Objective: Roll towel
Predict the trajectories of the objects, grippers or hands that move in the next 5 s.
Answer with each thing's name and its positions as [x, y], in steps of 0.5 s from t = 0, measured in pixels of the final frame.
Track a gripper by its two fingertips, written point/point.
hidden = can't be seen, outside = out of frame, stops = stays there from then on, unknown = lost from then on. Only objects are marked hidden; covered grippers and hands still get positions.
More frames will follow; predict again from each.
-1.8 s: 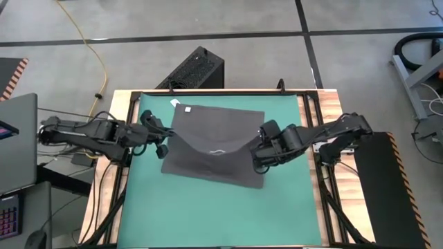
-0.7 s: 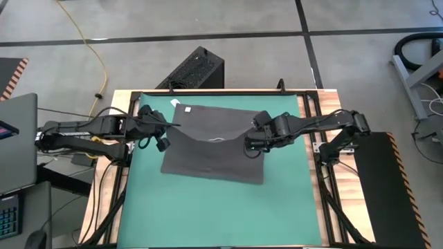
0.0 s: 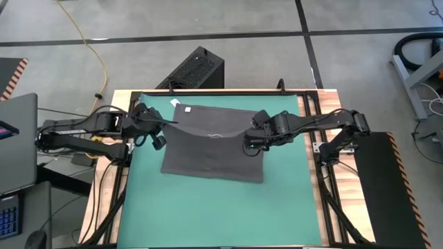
robot's left gripper: [167, 123]/[167, 123] [163, 125]/[163, 125] [167, 121]/[167, 121] [169, 120]/[169, 120] [170, 119]/[170, 119] [168, 118]/[168, 118] [167, 118]/[167, 118] [166, 117]/[166, 117] [168, 114]/[168, 114] [173, 113]/[173, 113] [174, 110]/[174, 110]
robot's right gripper: [263, 125]/[264, 125] [261, 126]/[261, 125] [263, 124]/[263, 123] [266, 125]/[267, 124] [271, 124]/[271, 124] [266, 123]/[266, 122] [266, 121]/[267, 120] [265, 119]/[265, 118] [263, 120]/[263, 119] [261, 120]/[262, 119] [259, 115]/[259, 115]

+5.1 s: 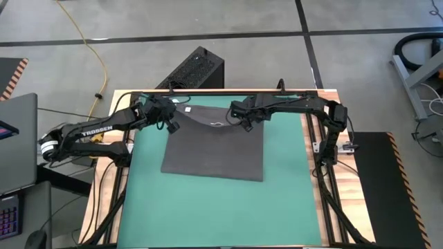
robot's left gripper: [175, 108]/[175, 108] [176, 103]/[177, 104] [176, 98]/[179, 101] [188, 111]/[191, 115] [181, 137]/[181, 139] [177, 149]/[177, 149] [182, 157]/[182, 157] [183, 165]/[183, 165] [181, 172]/[181, 172] [180, 172]/[180, 172] [180, 175]/[180, 175]
robot's right gripper: [259, 114]/[260, 114] [257, 112]/[259, 111] [257, 110]/[259, 109] [251, 108]/[258, 103] [229, 156]/[229, 148] [239, 172]/[240, 171] [250, 172]/[250, 172] [250, 178]/[250, 178] [250, 179]/[251, 179] [249, 181]/[249, 181] [240, 172]/[241, 172]

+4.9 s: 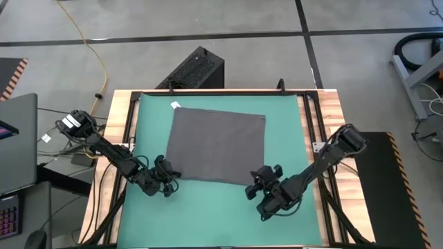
robot's left gripper: [180, 175]/[180, 175] [181, 176]/[181, 176] [181, 178]/[181, 178] [178, 175]/[178, 175] [192, 175]/[192, 175] [198, 180]/[198, 180] [199, 177]/[199, 177] [199, 176]/[199, 176] [199, 176]/[199, 176] [198, 179]/[198, 179] [204, 180]/[204, 180]
robot's right gripper: [249, 172]/[250, 172] [218, 169]/[219, 168] [223, 181]/[223, 180] [225, 182]/[225, 182] [216, 186]/[217, 184] [244, 195]/[248, 184] [260, 196]/[263, 184] [261, 191]/[263, 180] [261, 189]/[262, 181] [261, 184]/[261, 183] [248, 178]/[249, 178]

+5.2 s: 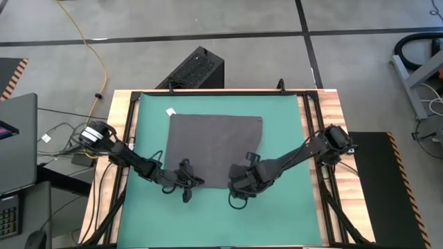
dark gray cloth: [211, 151] [207, 151] [207, 151] [204, 153] [200, 152] [196, 154] [194, 156] [193, 156] [193, 156] [191, 157] [189, 158]
robot's left gripper: [205, 182]/[205, 182] [206, 183]/[206, 183] [206, 185]/[206, 185] [209, 193]/[209, 193] [209, 191]/[209, 191] [210, 190]/[210, 191] [201, 185]/[201, 185] [173, 177]/[173, 177] [174, 187]/[174, 187] stops
robot's right gripper: [240, 173]/[240, 173] [225, 166]/[225, 166] [225, 164]/[225, 163] [219, 162]/[219, 162] [202, 163]/[202, 163] [195, 173]/[195, 173] [196, 171]/[196, 171] [194, 169]/[194, 169] [193, 166]/[193, 166] [188, 167]/[188, 167] [176, 174]/[176, 174]

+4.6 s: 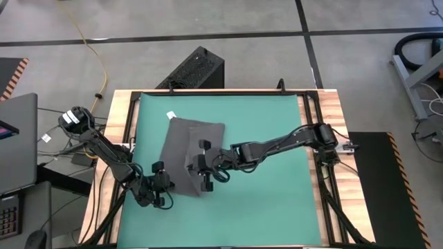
dark gray cloth: [190, 157] [188, 158] [186, 159] [186, 159] [186, 159] [186, 161] [186, 161] stops
robot's left gripper: [175, 186]/[175, 186] [177, 187]/[177, 187] [177, 188]/[177, 188] [159, 182]/[159, 182] [155, 187]/[155, 187] [162, 187]/[162, 187] [162, 187]/[162, 187] [162, 187]/[162, 187] [158, 187]/[158, 187] [155, 180]/[155, 180] [163, 181]/[163, 181]
robot's right gripper: [186, 168]/[186, 168] [173, 175]/[173, 175] [166, 165]/[166, 165] [167, 170]/[167, 170] [169, 171]/[169, 171] [165, 176]/[165, 176] [165, 183]/[165, 183] [158, 178]/[157, 177] [158, 175]/[157, 171] [158, 176]/[157, 170] [169, 148]/[169, 138]

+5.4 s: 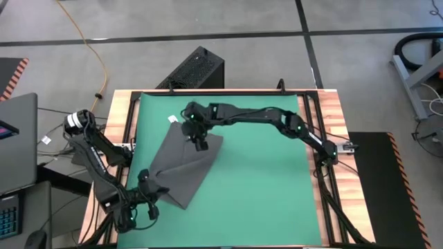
dark gray cloth: [183, 163] [183, 163] [183, 163] [187, 165] [194, 160] [197, 158] [197, 158] [204, 160] [210, 165] stops
robot's left gripper: [170, 191]/[170, 191] [176, 191]/[176, 191] [183, 192]/[183, 192] [198, 205]/[198, 205] [219, 180]/[219, 180] [180, 151]/[180, 151] [170, 163]/[170, 163] [187, 179]/[187, 179] [204, 182]/[204, 182] [191, 174]/[191, 174] [193, 172]/[193, 172]
robot's right gripper: [186, 141]/[184, 132] [192, 143]/[191, 134] [208, 116]/[207, 109] [229, 119]/[229, 112] [239, 131]/[238, 124] [225, 156]/[226, 149] [187, 182]/[189, 171] [211, 179]/[214, 170] [224, 195]/[228, 185] [206, 196]/[210, 186] [205, 194]/[209, 185]

